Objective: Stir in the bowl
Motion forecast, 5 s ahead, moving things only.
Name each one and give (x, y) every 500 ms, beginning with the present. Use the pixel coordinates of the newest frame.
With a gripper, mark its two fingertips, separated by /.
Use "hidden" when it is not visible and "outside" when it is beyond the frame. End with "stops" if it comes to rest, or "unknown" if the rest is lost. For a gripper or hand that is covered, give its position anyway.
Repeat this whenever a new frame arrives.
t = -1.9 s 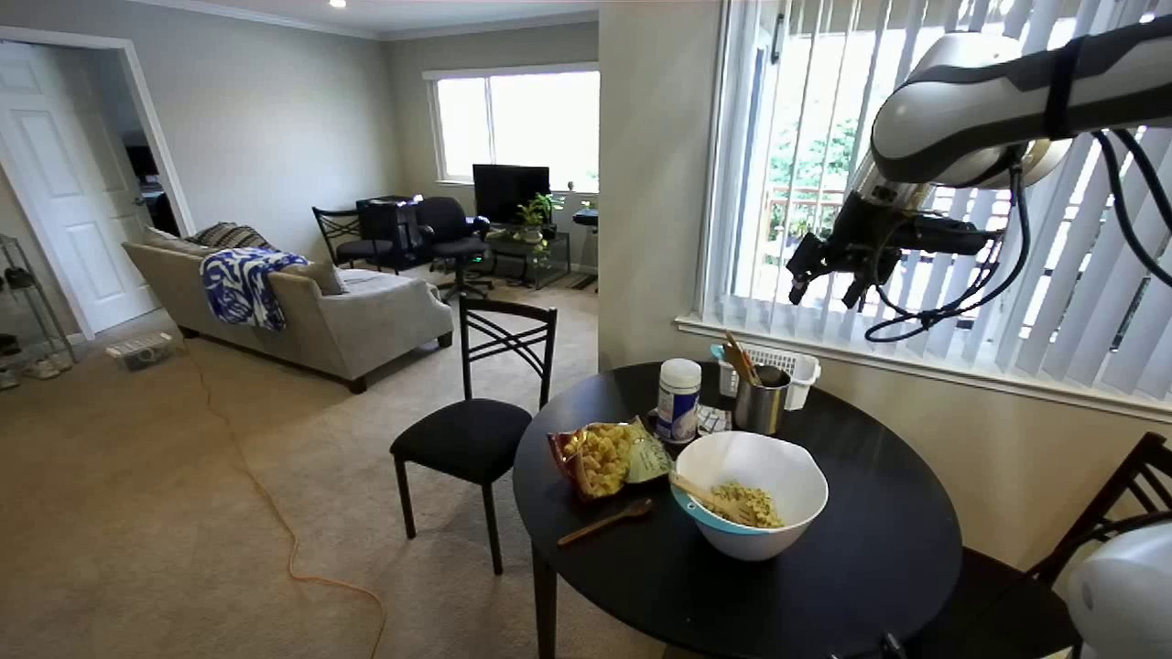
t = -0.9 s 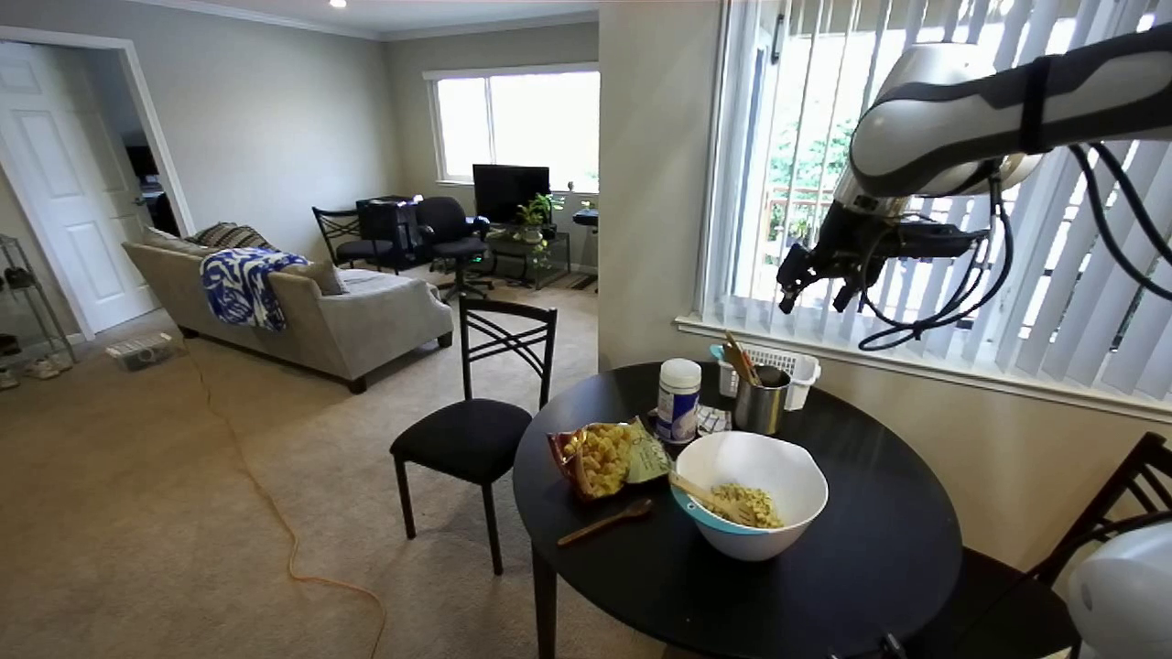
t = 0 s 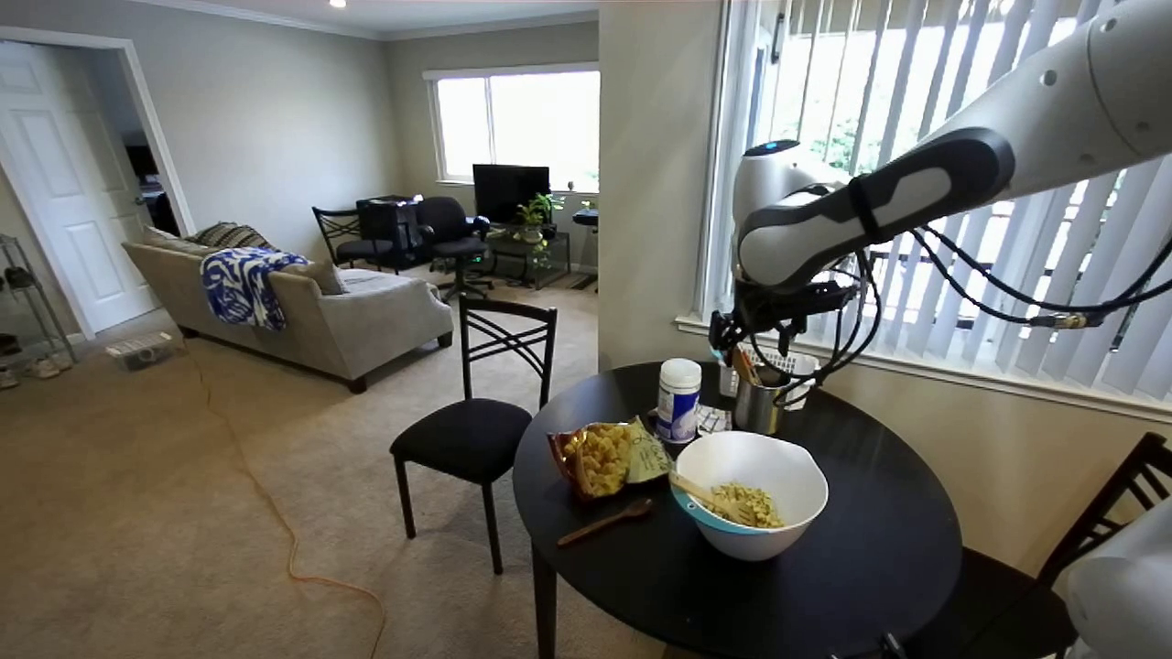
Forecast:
gripper: (781, 353)/(731, 362) (763, 367)/(714, 373) (760, 368)/(710, 374) (745, 390)/(695, 393) (703, 421)/(655, 418) (706, 456)/(662, 455) (693, 472)/(650, 473) (709, 481)/(667, 488) (697, 482)/(657, 488) (693, 482)/(663, 489) (689, 480)/(679, 483)

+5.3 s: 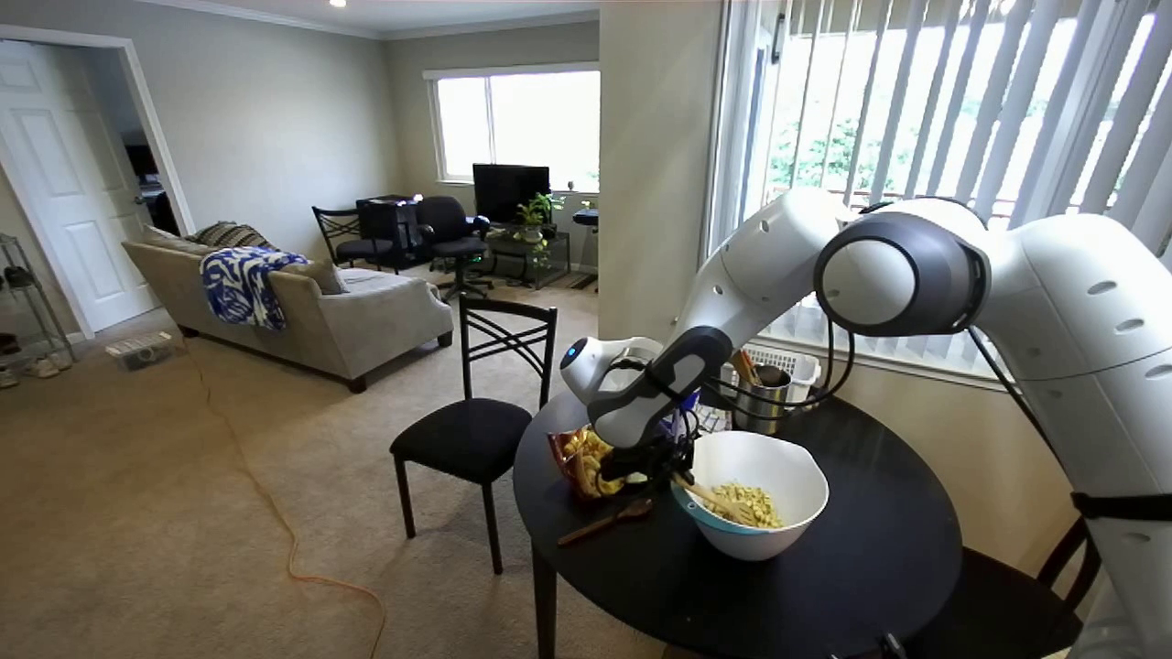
light wooden spoon: (714, 500) (722, 490) (722, 470) (715, 465) (698, 463) (712, 466) (730, 469) (740, 472) (759, 480) (773, 492) (751, 494)
gripper: (691, 480)/(685, 482) (700, 474)/(695, 476) (701, 436)/(696, 438) (706, 435)/(700, 435) (696, 435)/(691, 434) (718, 432)/(713, 429) (747, 442)/(742, 438) (753, 443)/(747, 441) (770, 444)/(764, 443) (779, 464)/(772, 464) (757, 474)/(750, 473)

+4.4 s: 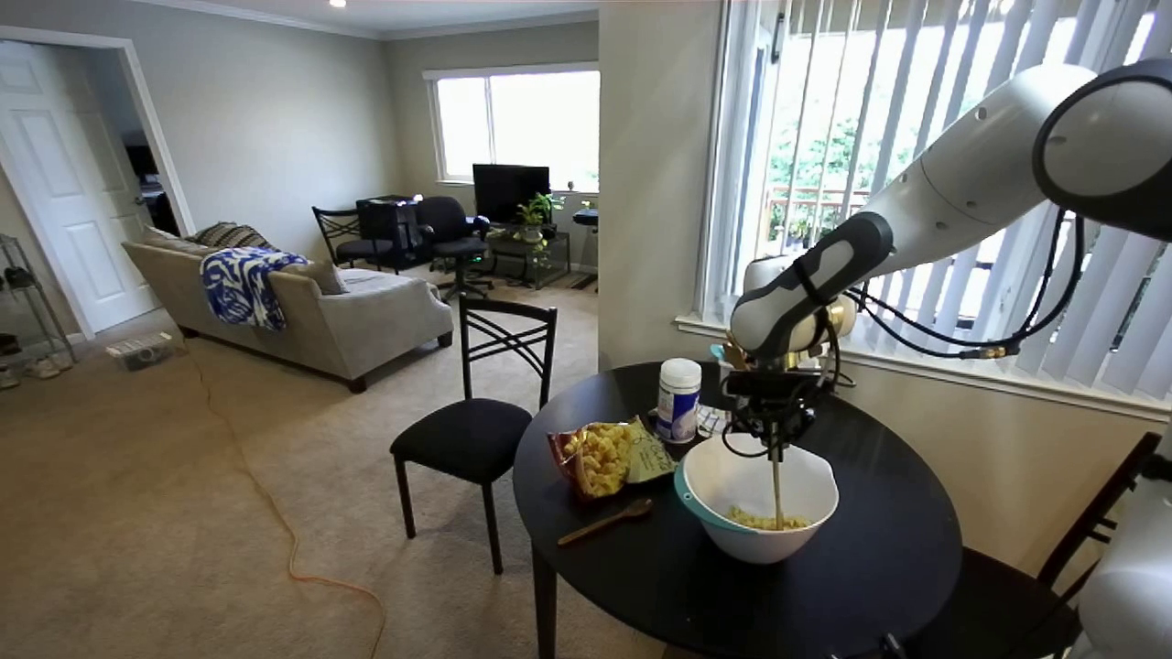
light wooden spoon: (776, 491) (756, 495) (733, 490) (725, 490) (753, 497) (771, 505) (763, 508) (738, 504) (755, 507) (768, 512) (737, 503)
gripper: (780, 458)/(773, 457) (763, 474)/(756, 474) (733, 466)/(727, 465) (731, 468)/(724, 466) (759, 473)/(752, 472) (784, 477)/(778, 478) (781, 487)/(774, 488) (747, 489)/(740, 489) (770, 495)/(763, 496) (795, 492)/(788, 494) (762, 481)/(756, 483)

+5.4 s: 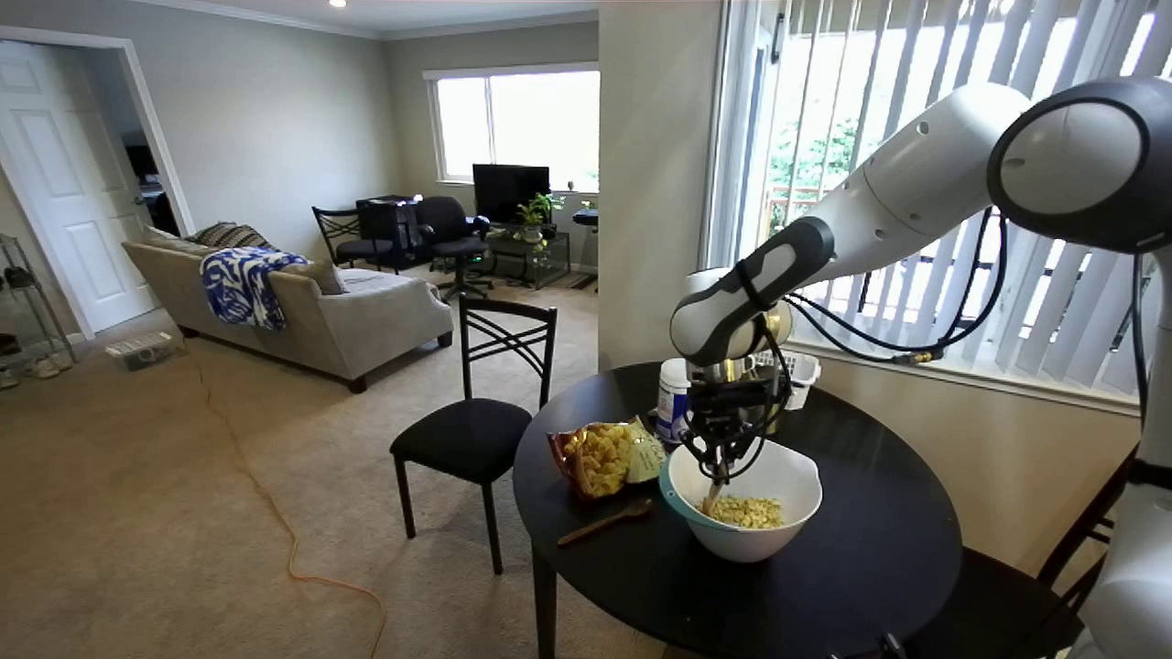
light wooden spoon: (712, 496) (731, 502) (744, 485) (723, 472) (701, 483) (712, 492) (734, 498) (744, 497) (727, 490) (711, 482) (711, 483)
gripper: (725, 482)/(719, 483) (735, 487)/(728, 488) (762, 466)/(755, 467) (730, 441)/(724, 442) (706, 456)/(700, 456) (710, 475)/(704, 475) (736, 482)/(729, 482) (750, 479)/(743, 480) (757, 480)/(750, 481) (729, 466)/(722, 467) (722, 463)/(716, 464)

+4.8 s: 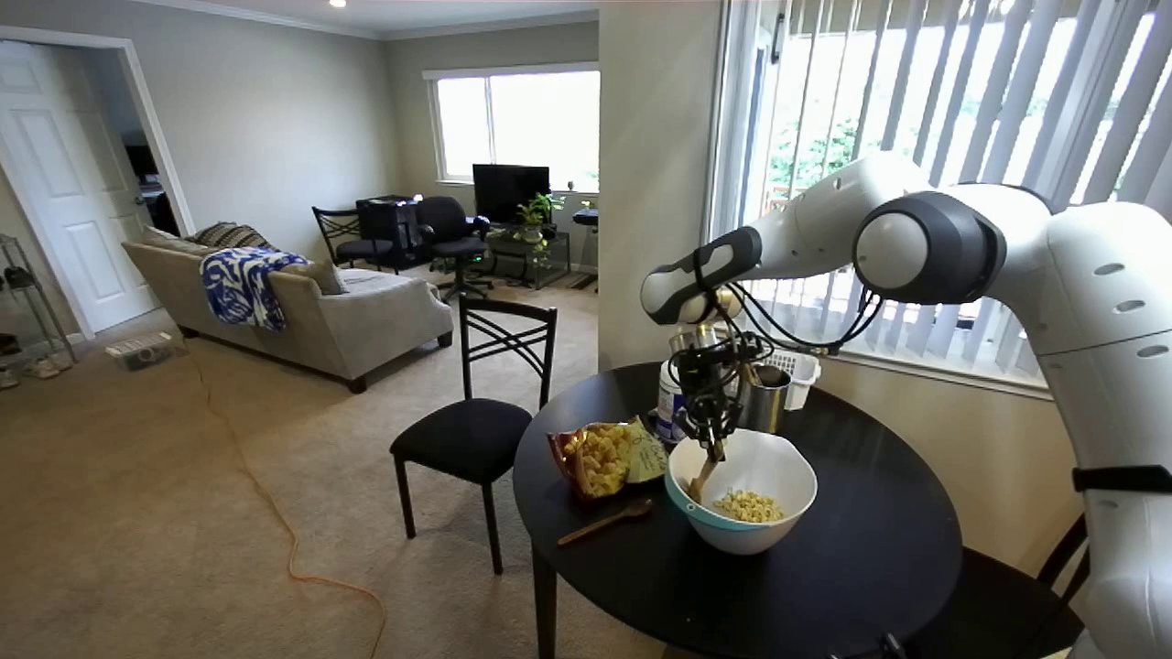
light wooden spoon: (703, 478) (722, 492) (751, 496) (751, 501) (727, 496) (708, 489) (728, 491) (750, 493) (766, 494) (745, 493) (722, 491)
gripper: (722, 461)/(716, 462) (726, 472)/(720, 474) (741, 484)/(735, 485) (754, 484)/(747, 487) (740, 479)/(733, 480) (718, 470)/(711, 470) (728, 469)/(721, 471) (754, 472)/(748, 475) (774, 478)/(767, 481) (761, 475)/(755, 478) (732, 477)/(725, 479)

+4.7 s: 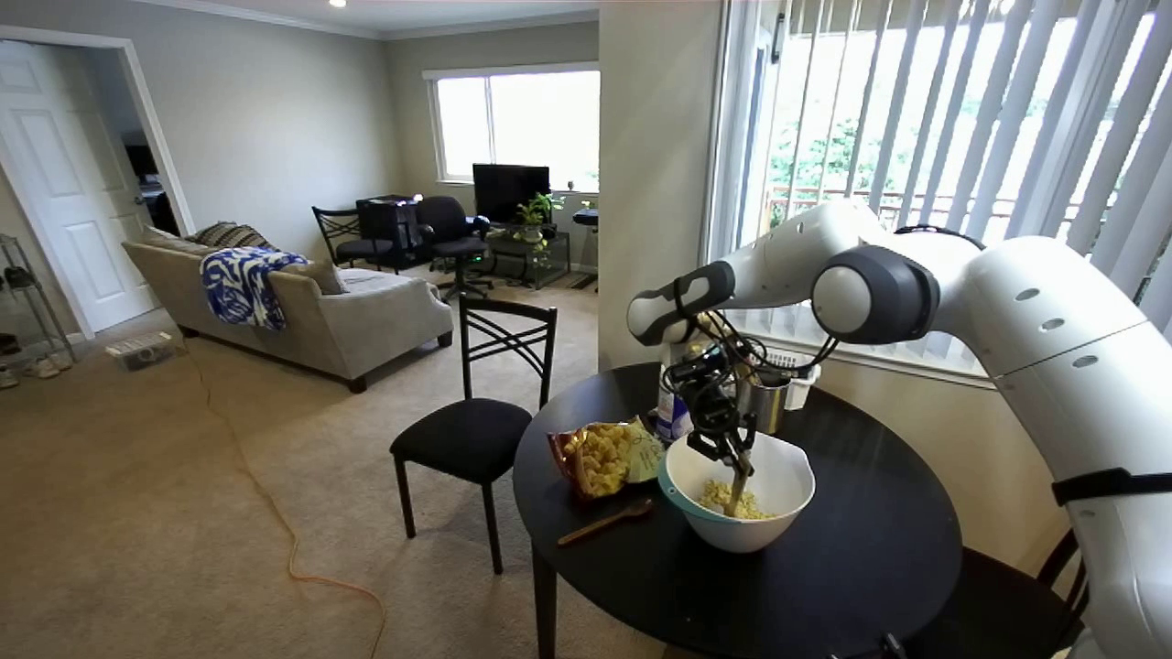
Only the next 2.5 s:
light wooden spoon: (736, 492) (710, 491) (713, 484) (713, 479) (713, 490) (720, 511)
gripper: (751, 474)/(745, 476) (716, 480)/(709, 481) (700, 476)/(694, 476) (697, 468)/(691, 468) (687, 464)/(673, 463) (689, 456)/(657, 450)

